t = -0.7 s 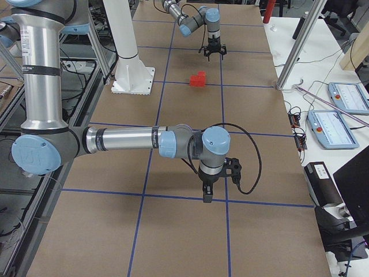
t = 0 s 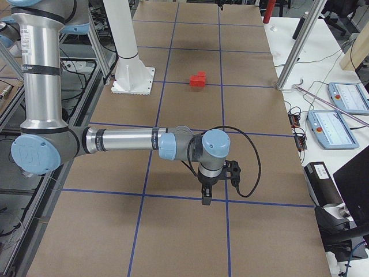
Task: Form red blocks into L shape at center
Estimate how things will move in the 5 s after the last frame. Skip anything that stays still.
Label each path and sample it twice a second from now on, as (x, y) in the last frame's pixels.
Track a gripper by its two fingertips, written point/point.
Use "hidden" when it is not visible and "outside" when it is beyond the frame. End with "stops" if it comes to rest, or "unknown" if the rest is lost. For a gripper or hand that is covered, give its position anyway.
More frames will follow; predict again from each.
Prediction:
robot's left gripper: (229, 8)/(221, 13) outside/(213, 1) outside/(211, 0) stops

